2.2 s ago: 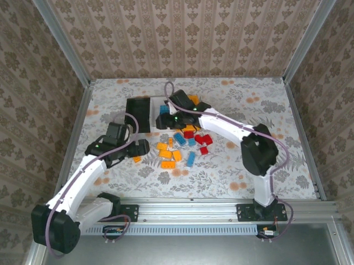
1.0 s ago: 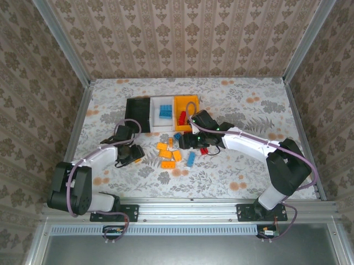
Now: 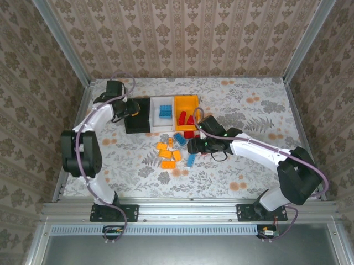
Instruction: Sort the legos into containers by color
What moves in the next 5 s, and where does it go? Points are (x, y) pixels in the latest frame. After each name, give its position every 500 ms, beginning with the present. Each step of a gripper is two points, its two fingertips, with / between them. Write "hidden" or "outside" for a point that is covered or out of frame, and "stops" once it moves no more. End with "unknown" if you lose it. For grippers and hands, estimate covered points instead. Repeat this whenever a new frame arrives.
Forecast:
long orange brick: (168, 165) (168, 165) (168, 165) hidden (168, 165) hidden (129, 123) (131, 121) (134, 121) (136, 122) (138, 122)
long blue brick: (191, 159) (191, 159) (191, 159) (191, 159) (191, 159) (191, 159) (191, 159) (192, 159) (179, 161) (158, 163) (137, 164)
robot's left gripper: (132, 111)/(137, 109) (132, 117)/(142, 113) (155, 152)/(170, 155) (160, 166)/(176, 169) (164, 163)/(176, 165) (153, 152)/(165, 153) (123, 122)/(135, 120) (126, 119)/(139, 117) (125, 117)/(141, 114) (133, 142)/(151, 143) (148, 155)/(165, 159)
robot's right gripper: (190, 148)/(200, 147) (193, 146)/(204, 145) (199, 152)/(210, 151) (202, 153)/(213, 153) (204, 155)/(215, 154) (203, 155)/(214, 155) (189, 162)/(201, 161) (188, 160)/(196, 159) (182, 145)/(187, 145) (159, 119)/(167, 118) (170, 120)/(180, 119)

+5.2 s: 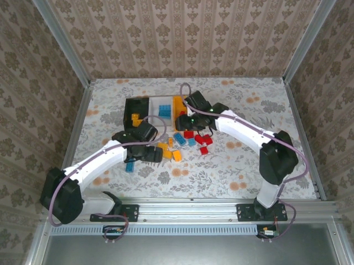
long blue brick: (130, 165) hidden hidden hidden hidden hidden hidden hidden (160, 112) hidden (161, 110)
orange rounded brick: (177, 156) (177, 156) (177, 156) (177, 156) hidden hidden hidden (134, 120) (131, 120) hidden (130, 120)
robot's left gripper: (140, 155)/(158, 157) (121, 163)/(139, 161) (130, 171)/(137, 170) (130, 145)/(136, 144) (145, 115)/(151, 114) (156, 112)/(165, 112) (131, 108)/(146, 105) (116, 133)/(132, 129) (118, 141)/(135, 138) (151, 147)/(164, 149) (166, 141)/(175, 143)
robot's right gripper: (178, 126)/(188, 126) (186, 141)/(196, 141) (178, 150)/(190, 148) (173, 157)/(183, 154) (183, 160)/(189, 158) (183, 155)/(188, 155) (158, 135)/(163, 136) (132, 112)/(137, 113) (136, 111)/(145, 113) (185, 117)/(196, 120) (202, 141)/(212, 143)

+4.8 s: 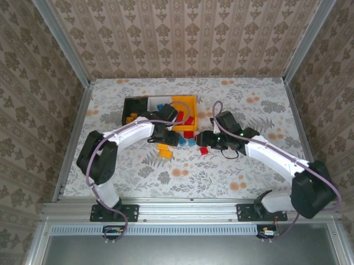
narrow orange brick: hidden hidden hidden hidden (135, 112) hidden hidden hidden (143, 111) hidden hidden
small red square brick: (204, 150) hidden hidden hidden hidden hidden hidden (188, 118) stops
robot's left gripper: (163, 140)/(174, 142) (169, 142)/(172, 142) (153, 126)/(155, 126) (128, 115)/(131, 115) (134, 109)/(136, 109) (129, 113)/(140, 111) (140, 130)/(155, 131) (153, 145)/(170, 148) (151, 145)/(168, 148) (150, 145)/(167, 147) (147, 143)/(164, 143)
robot's right gripper: (198, 141)/(209, 142) (203, 144)/(214, 146) (193, 146)/(205, 146) (198, 154)/(209, 150) (200, 152)/(207, 150) (189, 116)/(195, 115) (187, 116)/(200, 114) (205, 140)/(216, 137) (206, 142)/(215, 139) (207, 133)/(213, 132) (183, 112)/(193, 112)

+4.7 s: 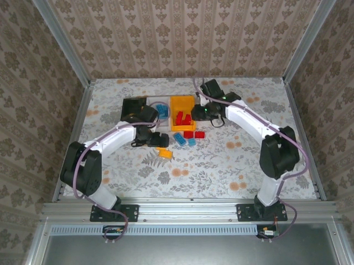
robot's left gripper: (148, 144)/(165, 144) (145, 145)/(162, 145) (141, 137)/(158, 135) (138, 133)/(154, 130) (139, 132)/(155, 130) (139, 133)/(155, 131) (139, 134)/(155, 132) (139, 134)/(155, 132) (139, 134)/(155, 132) (141, 140)/(157, 139) (143, 149)/(161, 150)
robot's right gripper: (194, 117)/(200, 117) (186, 113)/(197, 113) (207, 112)/(219, 107) (207, 127)/(215, 117) (205, 134)/(211, 125) (201, 139)/(206, 129) (201, 140)/(205, 130) (199, 140)/(201, 134) (205, 143)/(206, 141) (186, 117)/(188, 114) (186, 117)/(200, 105)

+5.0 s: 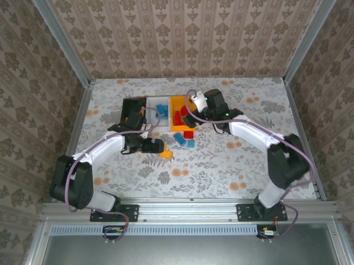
orange rectangular brick: (161, 146) hidden hidden hidden hidden hidden (129, 119) (130, 120) (134, 119) (138, 118) (139, 118)
wide orange brick: (165, 154) (165, 154) (165, 154) (165, 154) (165, 154) (164, 154) (164, 154) (161, 148) (156, 132) (152, 117) (140, 106)
robot's left gripper: (143, 149)/(161, 149) (148, 147)/(164, 149) (154, 147)/(168, 149) (155, 147)/(166, 148) (155, 146)/(162, 147) (125, 121)/(132, 120) (124, 117)/(132, 116) (120, 117)/(136, 113) (113, 113)/(132, 110) (110, 135)/(128, 130) (103, 133)/(123, 129)
robot's right gripper: (185, 117)/(200, 106) (199, 119)/(215, 119) (196, 141)/(211, 141) (190, 148)/(205, 147) (189, 151)/(204, 149) (172, 162)/(183, 153) (162, 161)/(172, 150) (162, 163)/(169, 153) (167, 161)/(171, 157) (162, 137)/(166, 135) (138, 106)/(143, 105)

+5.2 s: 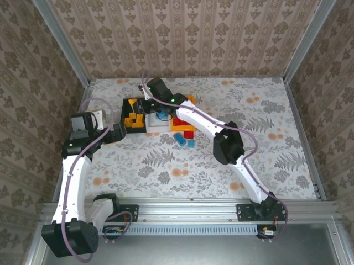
wide orange brick: (133, 104) (132, 112) stops
small blue square brick: (191, 144) (191, 144) (191, 144) hidden hidden hidden hidden hidden (157, 120) stops
robot's left gripper: (101, 133)/(121, 129) (100, 133)/(121, 129) (106, 131)/(125, 128) (110, 130)/(128, 128) (110, 130)/(129, 128) (110, 130)/(129, 128) (111, 130)/(129, 128) (112, 131)/(130, 129) (112, 131)/(131, 129) (112, 131)/(131, 129) (119, 130)/(137, 130)
robot's right gripper: (134, 108)/(138, 107) (132, 104)/(143, 102) (181, 134)/(193, 130) (186, 144)/(199, 141) (190, 141)/(196, 140) (194, 144)/(201, 143) (183, 129)/(188, 128) (157, 110)/(162, 110) (152, 110)/(162, 109) (168, 114)/(180, 112) (188, 132)/(203, 129)

